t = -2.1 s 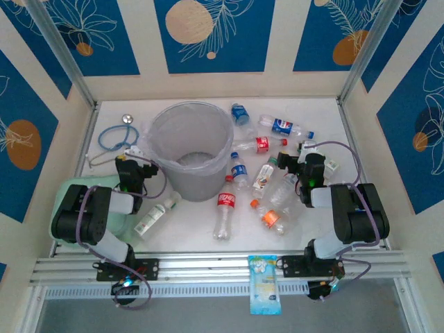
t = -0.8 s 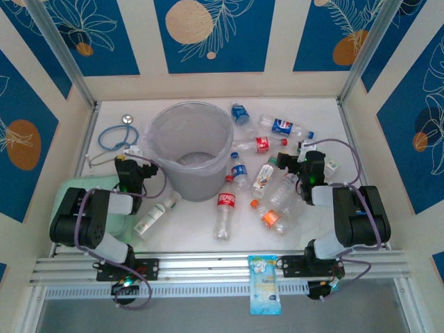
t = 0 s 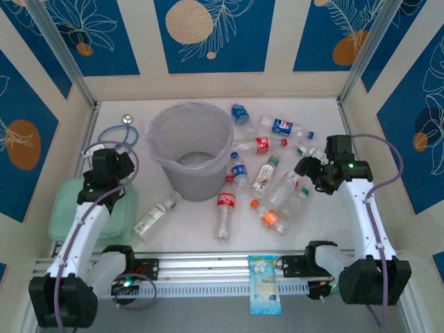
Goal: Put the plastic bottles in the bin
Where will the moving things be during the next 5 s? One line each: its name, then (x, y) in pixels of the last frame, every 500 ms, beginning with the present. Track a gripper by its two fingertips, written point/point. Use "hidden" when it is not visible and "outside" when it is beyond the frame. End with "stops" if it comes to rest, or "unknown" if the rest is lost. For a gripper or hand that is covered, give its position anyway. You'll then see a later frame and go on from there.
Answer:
clear bottle with green neck band: (292, 207) (292, 207) (293, 207) (294, 200) (295, 169) (265, 132) (203, 123) (188, 143) (190, 156) (192, 166) hidden
robot's left gripper: (96, 171)/(121, 158) (74, 151)/(104, 138) (109, 132)/(134, 124) (131, 145)/(151, 137) (144, 149)/(160, 143) (150, 152)/(166, 146) (154, 151)/(170, 146) (155, 149)/(171, 144) (153, 148)/(170, 143) (137, 144)/(164, 143) (115, 187)/(145, 185)
robot's right gripper: (301, 171)/(320, 183) (291, 194)/(307, 207) (286, 200)/(302, 211) (290, 200)/(302, 206) (291, 172)/(302, 178) (262, 133)/(272, 134) (193, 125)/(205, 121) (190, 153)/(200, 149) (190, 162)/(203, 156) (186, 154)/(203, 147) (188, 126)/(205, 120)

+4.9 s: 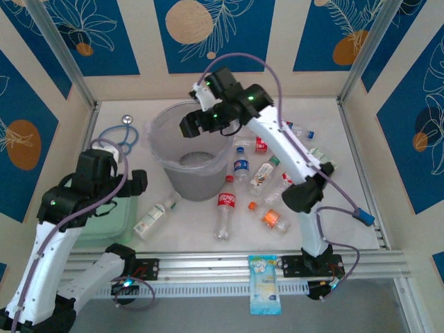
square bottle with white label: (155, 217) (155, 217) (155, 217) (155, 219) (152, 216) (158, 173) (164, 130) (172, 104) (187, 142) (192, 154) hidden
robot's left gripper: (111, 177)/(141, 176) (132, 208)/(159, 204) (142, 211)/(167, 208) (147, 217)/(168, 214) (146, 213)/(160, 210) (123, 202)/(135, 196) (111, 142)/(123, 135) (171, 103)/(185, 105) (185, 141)/(196, 146) (191, 158)/(200, 163) (191, 164)/(203, 171)
robot's right gripper: (185, 132)/(202, 127) (228, 104)/(246, 98) (286, 117)/(306, 118) (283, 125)/(301, 128) (278, 128)/(294, 132) (249, 129)/(257, 131) (234, 125)/(244, 128) (233, 132)/(240, 135) (227, 133)/(233, 135) stops

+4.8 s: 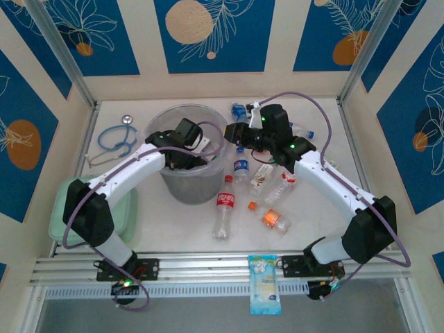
square clear bottle with white cap: (320, 161) (320, 161) hidden hidden (319, 161) (320, 160) (323, 156) (296, 134) (261, 122) (243, 119) (232, 114)
robot's left gripper: (192, 165)/(201, 170) (190, 160)/(208, 170) (189, 145)/(207, 155) (187, 138)/(206, 147) (183, 141)/(201, 150) (165, 142)/(185, 152) (164, 142)/(185, 153) (176, 137)/(198, 147) (207, 128)/(223, 143) (227, 125)/(241, 140) (231, 124)/(239, 131)
robot's right gripper: (225, 132)/(230, 133) (225, 132)/(232, 134) (267, 127)/(278, 133) (318, 144)/(341, 150) (316, 154)/(338, 152) (308, 157)/(326, 154) (312, 154)/(324, 153) (308, 123)/(319, 126) (257, 116)/(260, 116) (239, 116)/(241, 115) (235, 112)/(237, 111)

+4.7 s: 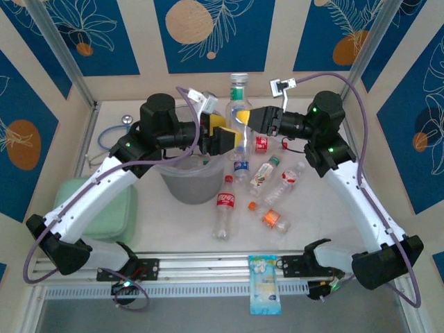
square clear bottle with white cap: (239, 119) (226, 111) (214, 104) (202, 103) (193, 126) (184, 148) (178, 167) (181, 170) stops
gray bin with plastic liner: (189, 153) (189, 153) (189, 153) (188, 153) (185, 155) (183, 157) stops
robot's left gripper: (231, 124)/(242, 136) (231, 125)/(238, 131) (222, 122)/(230, 127) (190, 109)/(200, 113) (180, 134)/(189, 140) (179, 157)/(186, 163) (177, 160)/(190, 174) (179, 154)/(194, 168) (181, 147)/(196, 159) (181, 142)/(200, 155) (179, 144)/(198, 159)
robot's right gripper: (238, 114)/(239, 113) (234, 113)/(236, 112) (240, 114)/(252, 114) (239, 128)/(253, 131) (223, 139)/(228, 141) (222, 135)/(223, 135) (221, 132)/(222, 133) (221, 132)/(222, 133) (221, 127)/(233, 131) (266, 109)/(284, 123) (306, 127)/(309, 147)

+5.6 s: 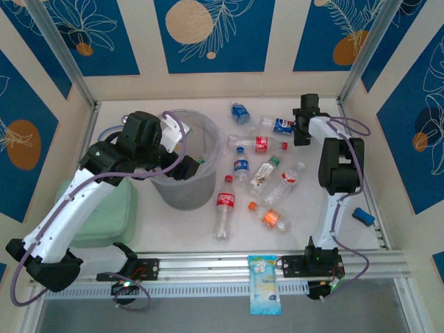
Pepsi bottle: (286, 127) (289, 128) (295, 122) (303, 100) (265, 113) (237, 135) (227, 135) (220, 125) (196, 108) (176, 133) (176, 149)
robot's left gripper: (178, 147)/(197, 163) (177, 146)/(197, 162) (176, 141)/(197, 158) (181, 141)/(202, 155) (201, 137)/(214, 155) (217, 133)/(227, 149) (225, 135)/(231, 143) (225, 129)/(230, 134) (188, 101)/(196, 107) (171, 135)/(179, 140) (173, 154)/(179, 159)
robot's right gripper: (298, 118)/(300, 140) (298, 123)/(299, 139) (308, 123)/(309, 131) (326, 89)/(330, 97) (274, 99)/(279, 98) (241, 122)/(244, 116) (230, 120)/(232, 114) (232, 117)/(242, 107) (268, 124)/(279, 133) (237, 123)/(246, 130) (220, 132)/(225, 135)

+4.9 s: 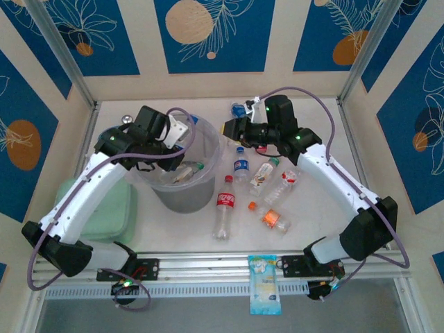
square bottle with white label: (176, 171) hidden hidden hidden hidden (176, 173) (176, 173) (176, 173) (175, 175) (175, 180) (175, 183)
square clear bottle with white cap: (184, 174) (184, 176) (185, 176) (186, 175) (187, 174) (187, 174) (187, 174) (187, 174) (187, 177) (189, 183) (189, 186)
Pepsi bottle: (175, 148) (179, 153) (178, 159) (180, 160) (180, 161) (181, 160) (181, 160) (178, 154) (178, 152) (185, 165) (182, 168)
gray bin with plastic liner: (179, 162) (179, 163) (180, 163) (181, 162) (182, 162) (182, 162) (182, 162) (182, 162) (182, 164) (181, 170) (182, 172)
robot's left gripper: (172, 152)/(178, 157) (177, 157)/(186, 164) (173, 155)/(190, 167) (180, 154)/(193, 161) (184, 154)/(188, 156) (175, 139)/(191, 146) (182, 144)/(196, 149) (180, 137)/(187, 140) (182, 133)/(188, 135) (186, 150)/(192, 152) (190, 153)/(195, 155)
robot's right gripper: (221, 131)/(227, 135) (212, 134)/(216, 136) (212, 132)/(214, 133) (214, 130)/(216, 131) (215, 130)/(216, 131) stops

